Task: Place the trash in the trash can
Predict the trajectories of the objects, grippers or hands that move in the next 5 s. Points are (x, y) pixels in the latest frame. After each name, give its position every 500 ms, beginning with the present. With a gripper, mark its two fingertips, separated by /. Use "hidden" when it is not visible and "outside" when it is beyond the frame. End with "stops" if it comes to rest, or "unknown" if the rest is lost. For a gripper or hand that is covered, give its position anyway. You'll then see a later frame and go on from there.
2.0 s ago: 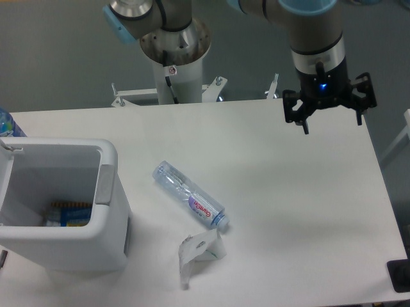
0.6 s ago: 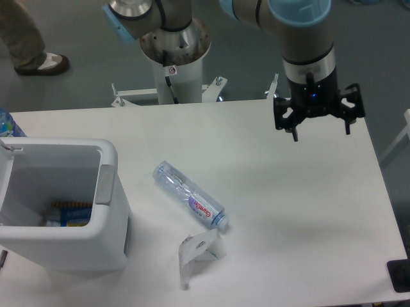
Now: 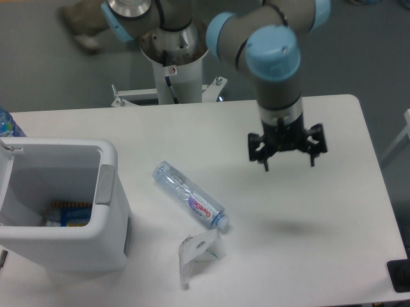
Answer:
crumpled white wrapper: (199, 253) (199, 253) (199, 253) (199, 253) (198, 254) (196, 258) (206, 267) (201, 264) (138, 224) (63, 198) (44, 189)
gripper: (312, 161)/(270, 166) (270, 196)/(231, 195) (242, 227)/(205, 218) (227, 239)/(192, 229) (220, 242)/(197, 235) (209, 239)/(209, 239) (210, 244)/(210, 244) (210, 236)/(210, 236) (140, 180)/(140, 180) (63, 165)/(63, 165) (69, 158)/(19, 147)

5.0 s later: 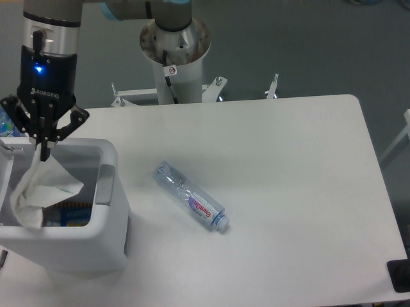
crumpled white wrapper: (44, 189) (64, 203) (72, 209) stops
gripper: (69, 158)/(19, 147) (80, 153)/(23, 142) (226, 159)/(179, 169) (287, 172)/(250, 190) (287, 188)/(253, 206) (280, 192)/(248, 211) (259, 211)/(228, 228) (251, 216)/(221, 233) (246, 218)/(218, 234) (237, 222)/(218, 233) (231, 225)/(220, 231)

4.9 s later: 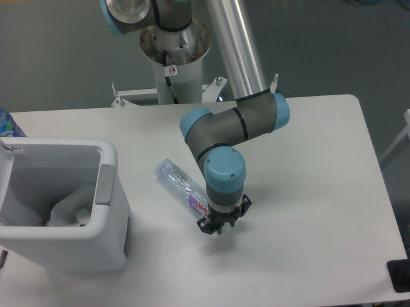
clear plastic water bottle: (190, 194) (193, 199) (211, 214) (219, 226) (208, 223) (186, 202) (138, 152) (61, 145) (72, 212) (71, 216) (71, 216)
gripper: (231, 225)/(220, 231) (231, 229)/(223, 234) (245, 231)/(236, 236) (253, 237)/(244, 241) (256, 230)/(247, 234) (228, 196)/(216, 199) (173, 123)/(158, 123) (84, 122)/(68, 120) (81, 158)/(17, 145) (146, 158)/(87, 158) (290, 138)/(242, 155)

